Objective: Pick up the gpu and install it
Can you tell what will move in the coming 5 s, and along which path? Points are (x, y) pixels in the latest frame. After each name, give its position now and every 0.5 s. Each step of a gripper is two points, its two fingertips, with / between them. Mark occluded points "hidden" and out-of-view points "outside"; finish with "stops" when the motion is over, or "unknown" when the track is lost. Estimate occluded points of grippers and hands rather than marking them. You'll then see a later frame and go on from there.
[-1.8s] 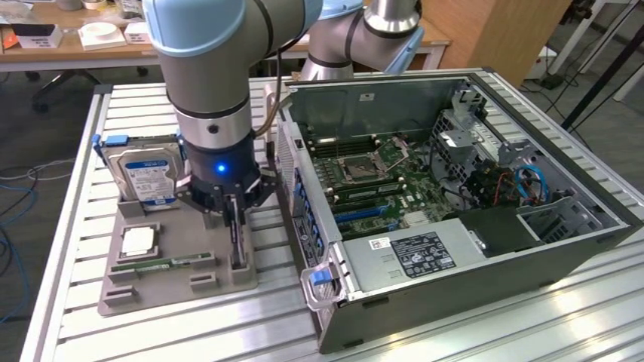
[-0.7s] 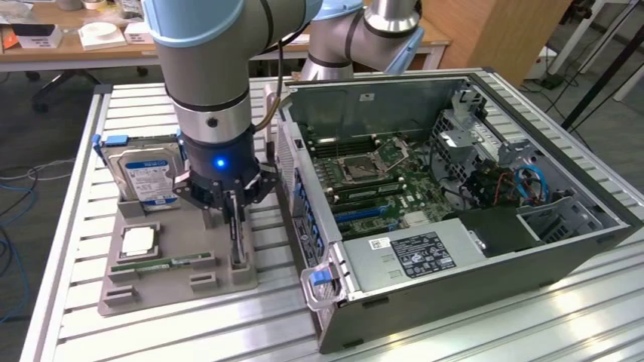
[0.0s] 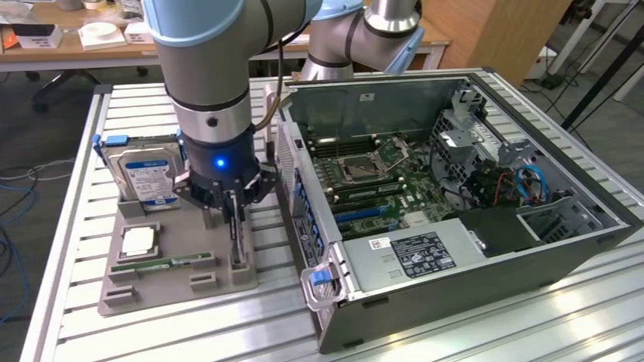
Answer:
graphics card: (234, 228) (234, 227) (234, 226) (234, 224) (234, 223) (233, 221) (233, 220) (233, 218) stops
gripper: (241, 218)/(230, 220) (241, 217)/(229, 219) (241, 216)/(229, 217) (241, 214)/(229, 216) (240, 213)/(229, 215) (240, 212)/(229, 213) (240, 210)/(228, 212) (240, 209)/(228, 210) stops

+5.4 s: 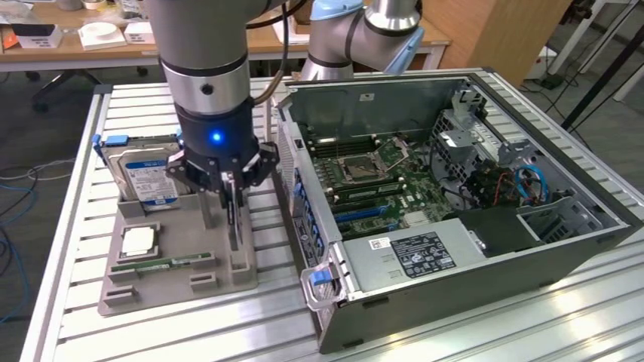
graphics card: (232, 212) (232, 211) (232, 209) (231, 207) (231, 205) (231, 204) (230, 203) (230, 201) stops
gripper: (239, 204)/(227, 205) (239, 202)/(227, 204) (239, 200)/(227, 202) (239, 198)/(226, 199) (238, 196)/(226, 197) (238, 195)/(226, 196) (238, 195)/(226, 196) (238, 194)/(226, 195) stops

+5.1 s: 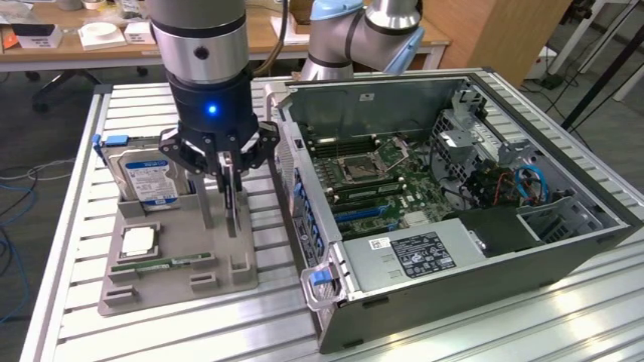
graphics card: (230, 196) (230, 194) (230, 192) (230, 190) (229, 188) (229, 186) (229, 184) (229, 182) (228, 180) stops
gripper: (238, 188)/(225, 190) (237, 187)/(224, 188) (237, 185)/(224, 186) (237, 182)/(224, 184) (237, 180)/(223, 182) (236, 178)/(223, 180) (236, 177)/(223, 178) (236, 175)/(223, 176) (236, 174)/(223, 175) stops

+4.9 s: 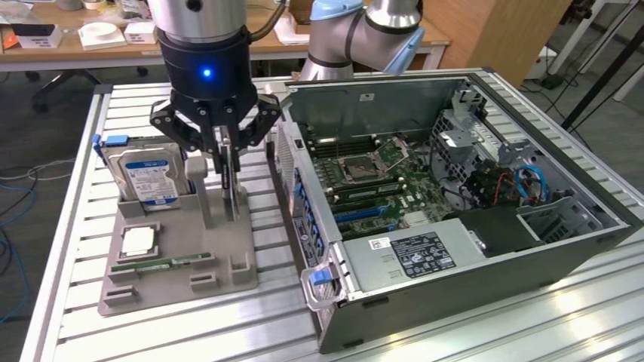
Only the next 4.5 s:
graphics card: (228, 177) (228, 175) (228, 173) (228, 171) (227, 169) (227, 167) (227, 164) stops
gripper: (235, 170)/(222, 171) (235, 168)/(222, 169) (235, 165)/(221, 167) (235, 163)/(221, 165) (234, 161)/(220, 163) (234, 159)/(220, 161) (234, 157)/(220, 159) stops

